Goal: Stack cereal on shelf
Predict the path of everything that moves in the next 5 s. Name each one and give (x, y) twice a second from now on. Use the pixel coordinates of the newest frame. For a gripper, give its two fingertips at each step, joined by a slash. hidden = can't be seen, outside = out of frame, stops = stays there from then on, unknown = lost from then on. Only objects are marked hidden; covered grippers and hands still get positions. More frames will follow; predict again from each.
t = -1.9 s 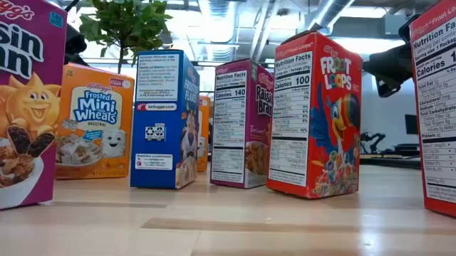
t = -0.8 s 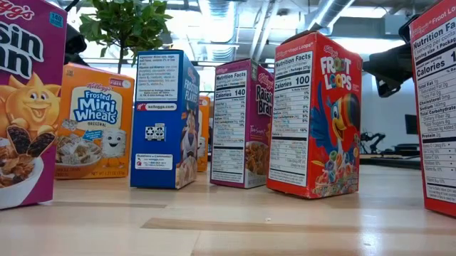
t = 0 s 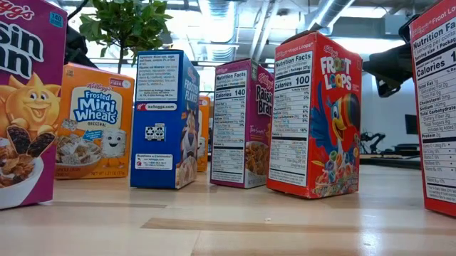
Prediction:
robot's left gripper: (116, 87)/(116, 87) (118, 89)/(118, 89) (119, 84)/(119, 84) (120, 32)/(117, 13) outside (111, 1)/outside (124, 13)/outside outside outside (120, 1)/outside (119, 2)/outside
robot's right gripper: (368, 62)/(359, 70) (356, 68)/(351, 75) (353, 52)/(350, 64) outside outside (305, 20)/(305, 31) (282, 49)/(298, 62) (281, 85)/(306, 91) (275, 106)/(302, 109) (273, 118)/(300, 120) (276, 115)/(293, 117)

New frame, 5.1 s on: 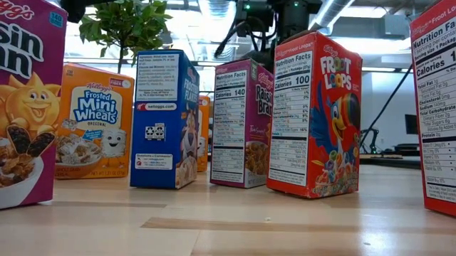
red Froot Loops box: hidden (261, 85) (228, 31) (229, 34) (226, 48) (221, 65) (225, 73) (229, 81) stops
robot's left gripper: (119, 2)/outside (119, 5)/outside (119, 6)/outside (118, 9)/outside (118, 10)/outside (118, 12)/outside (116, 17)/outside stops
robot's right gripper: (278, 115)/(293, 117) (252, 65)/(261, 72) (236, 16)/(240, 23) (236, 22)/(239, 26) (223, 45)/(225, 47) (227, 54)/(229, 56) (238, 70)/(239, 72) (233, 68)/(234, 70) (251, 35)/(255, 41) (266, 53)/(266, 54) (248, 88)/(248, 88)

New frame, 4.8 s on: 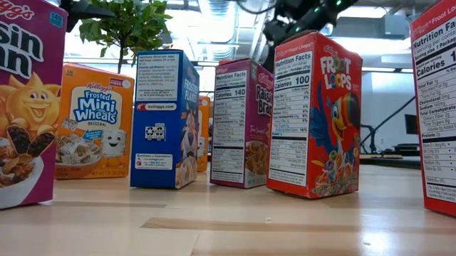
red Froot Loops box: (230, 83) (222, 84) (214, 84) (214, 85) (214, 85) (214, 85) (213, 85) (212, 85) (210, 85) (210, 85) (206, 86)
robot's left gripper: (116, 18)/outside (116, 19)/outside (114, 23)/outside (114, 23)/outside (113, 25)/(118, 1) stops
robot's right gripper: (256, 77)/(257, 78) (237, 91)/(238, 92) (216, 91)/(216, 91) (222, 84)/(223, 84) (215, 78)/(216, 79) (216, 78)/(216, 79) (214, 81)/(214, 81) (217, 81)/(218, 81) (215, 82)/(216, 83) (217, 80)/(218, 80) (215, 88)/(215, 88)

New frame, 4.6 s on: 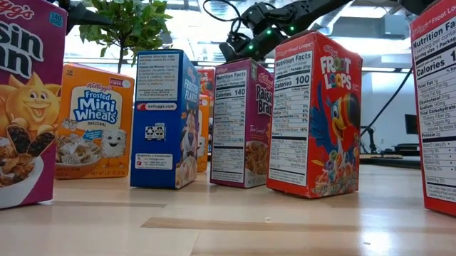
red Froot Loops box: (210, 85) (205, 86) (199, 86) stops
robot's right gripper: (217, 80)/(218, 80) (213, 87)/(214, 87) (208, 85)/(208, 85) (204, 78)/(205, 79) (205, 77)/(205, 77) (200, 75)/(201, 76) (202, 82)/(203, 82) (204, 83)/(205, 83) (238, 59)/(239, 61) outside/(311, 11) outside/(311, 23)

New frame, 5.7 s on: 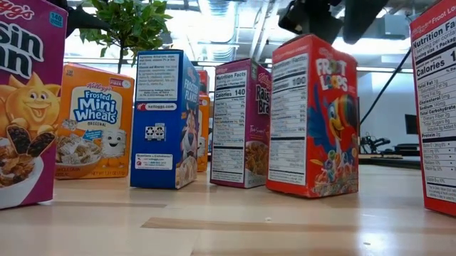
red Froot Loops box: (313, 117) (311, 116) (310, 116) (310, 116) (312, 115) (315, 115) (317, 113) (315, 74) (280, 65) (238, 65) (211, 67)
robot's right gripper: (350, 45)/(315, 68) (341, 58)/(307, 76) (346, 52)/(306, 71) (346, 50)/(301, 70) (350, 52)/(305, 73) (364, 71)/(320, 87) (352, 70)/(319, 84) (347, 43)/(320, 59) (276, 8)/(271, 18) (228, 27)/(232, 31) (221, 59)/(224, 61)

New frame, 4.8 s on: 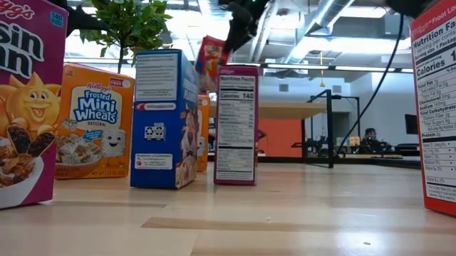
red Froot Loops box: (212, 65) (209, 70) (210, 76) (216, 79) (217, 80) (217, 80) (217, 84) hidden hidden hidden hidden
robot's left gripper: (110, 31)/(112, 8) (109, 32)/(112, 9) (109, 32)/(112, 9) (109, 32)/(111, 9) (109, 32)/(111, 10) (107, 36)/(110, 15) (105, 39)/(109, 18) (104, 40)/(108, 20) (104, 40)/(108, 20) (105, 40)/(114, 21) (110, 49)/(122, 31)
robot's right gripper: (224, 54)/(227, 56) (220, 58)/(224, 60) (216, 60)/(220, 63) (217, 54)/(222, 56) (238, 40)/(239, 43) (229, 75)/(230, 76) (221, 72)/(222, 73) (226, 78)/(226, 79) (227, 69)/(229, 70) (232, 68)/(239, 75) (225, 86)/(230, 96)

